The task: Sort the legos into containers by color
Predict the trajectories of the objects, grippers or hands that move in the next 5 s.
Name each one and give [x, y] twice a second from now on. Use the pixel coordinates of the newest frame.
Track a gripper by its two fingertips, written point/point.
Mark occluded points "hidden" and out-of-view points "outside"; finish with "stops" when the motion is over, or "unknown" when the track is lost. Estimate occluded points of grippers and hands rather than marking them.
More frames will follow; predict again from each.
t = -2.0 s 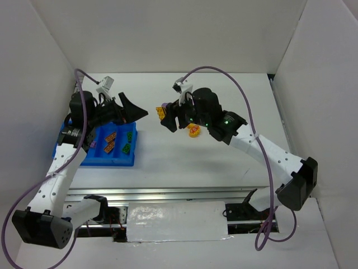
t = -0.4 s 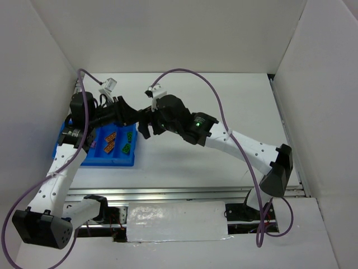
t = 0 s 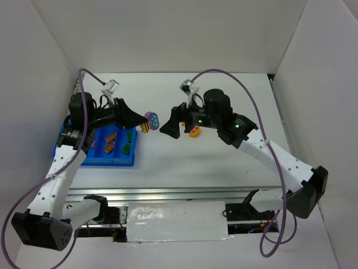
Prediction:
yellow brick with black stripes: [145, 127] [143, 133] [143, 136] [143, 135] [144, 132] [119, 110] hidden hidden hidden hidden hidden
purple rounded flower brick: [152, 120] [153, 131] [154, 134] [154, 134] [168, 130] [176, 126] [173, 136] [173, 140] [173, 140] [171, 139] [164, 133]
robot's left gripper: [144, 118]/[147, 119] [146, 126]/[146, 132] [146, 128]/[146, 134] [146, 128]/[146, 133] [147, 126]/[147, 131] [99, 107]/[107, 105] [59, 123]/[67, 120] [64, 127]/[72, 126] [55, 135]/[71, 130] [51, 126]/[70, 117] [117, 92]/[130, 100]
robot's right gripper: [160, 130]/[172, 119] [156, 134]/[162, 121] [152, 134]/[153, 129] [153, 133]/[152, 129] [169, 129]/[168, 124] [176, 126]/[178, 121] [170, 139]/[172, 134] [172, 140]/[174, 134] [172, 141]/[174, 134] [171, 140]/[173, 134] [166, 134]/[169, 130]

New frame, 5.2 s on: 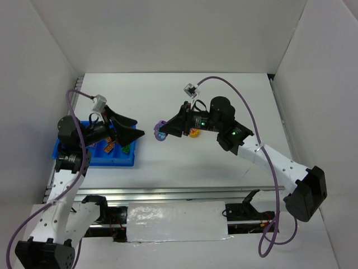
purple rounded flower brick: [161, 131] [151, 126] [145, 132] [141, 132] [136, 120] [131, 107] hidden hidden hidden [88, 152] [88, 152]
robot's left gripper: [136, 121]/[143, 130] [140, 125]/[144, 137] [143, 126]/[144, 138] [143, 129]/[143, 136] [145, 133]/[144, 139] [130, 109]/[135, 112] [82, 137]/[91, 135] [79, 136]/[87, 134] [84, 143]/[93, 140] [75, 137]/[93, 128] [88, 130]/[105, 120]
robot's right gripper: [160, 129]/[162, 126] [150, 121]/[153, 119] [148, 130]/[147, 126] [143, 131]/[142, 127] [139, 130]/[139, 125] [166, 113]/[170, 107] [178, 116]/[185, 109] [173, 124]/[182, 116] [174, 124]/[182, 116] [172, 123]/[182, 116] [173, 114]/[190, 114]

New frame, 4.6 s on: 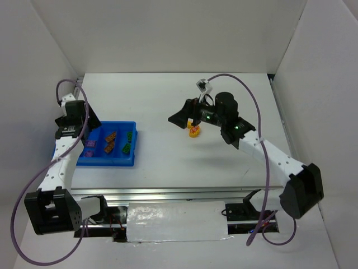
yellow rounded brick with orange print: [194, 131] [194, 131] [194, 131] [194, 131] [196, 133] [195, 131] [166, 133] [145, 129] [140, 128] [136, 128] [136, 130]
robot's left gripper: [74, 132]/[92, 123] [94, 133]/[110, 124] [106, 132]/[122, 126] [107, 132]/[124, 127] [108, 132]/[124, 128] [113, 132]/[129, 128] [129, 126]/[140, 123] [131, 134]/[142, 128] [129, 135]/[141, 129] [126, 134]/[138, 128] [128, 132]/[140, 127]
robot's right gripper: [169, 118]/[180, 113] [176, 116]/[193, 116] [186, 128]/[203, 130] [190, 131]/[204, 133] [192, 131]/[202, 132] [192, 133]/[202, 134] [162, 139]/[170, 134] [140, 134]/[146, 126] [136, 137]/[143, 128] [135, 135]/[143, 128] [142, 134]/[151, 129]

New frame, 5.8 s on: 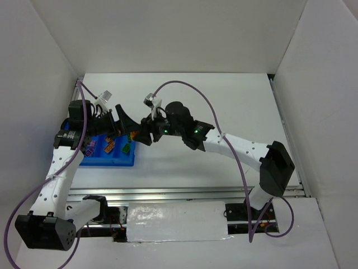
plain yellow rectangular brick: hidden hidden hidden [188, 124] [188, 124] [188, 124] [188, 124] [188, 124] [188, 124] [188, 125] [169, 128]
robot's left gripper: [131, 131]/[141, 127] [134, 130]/[137, 129] [133, 130]/[138, 128] [104, 121]/[112, 118] [65, 116]/[74, 115] [64, 128]/[72, 126] [53, 131]/[72, 125] [62, 113]/[80, 101] [78, 137]/[96, 125] [86, 137]/[105, 128] [110, 129]/[126, 124]
robot's right gripper: [134, 138]/[140, 131] [131, 137]/[139, 130] [129, 140]/[143, 128] [155, 141]/[168, 131] [166, 138]/[180, 128] [169, 136]/[183, 126] [170, 136]/[184, 126] [170, 128]/[186, 122] [181, 127]/[196, 120] [187, 129]/[195, 125] [177, 139]/[181, 137]

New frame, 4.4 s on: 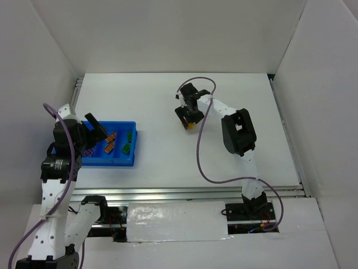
plain yellow rectangular brick: [188, 124] [175, 127] [152, 130] [144, 132] [137, 127] [111, 109] hidden [69, 140] hidden [72, 138] [72, 138]
robot's left gripper: [85, 137]/[104, 128] [98, 134]/[116, 126] [138, 124]/[144, 126] [141, 125]/[143, 128] [141, 124]/[142, 125] [99, 109]/[105, 108] [64, 130]/[70, 129] [59, 136]/[74, 133] [43, 117]/[63, 109] [55, 100]/[77, 91] [72, 136]/[92, 125]
robot's right gripper: [186, 129]/[196, 123] [186, 138]/[190, 136] [151, 133]/[151, 132] [143, 138]/[142, 137] [144, 139]/[142, 136] [177, 129]/[183, 128] [179, 130]/[186, 128] [180, 130]/[187, 127] [179, 131]/[186, 128] [186, 115]/[200, 114] [236, 104]/[257, 108]

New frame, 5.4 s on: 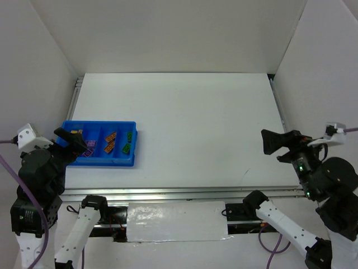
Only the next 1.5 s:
robot's left gripper: [59, 145]/[79, 132] [51, 156]/[70, 141] [56, 154]/[75, 140] [61, 153]/[81, 141]
robot's right gripper: [262, 128]/[283, 132] [270, 133]/[291, 137] [263, 136]/[283, 139] [262, 137]/[282, 139]

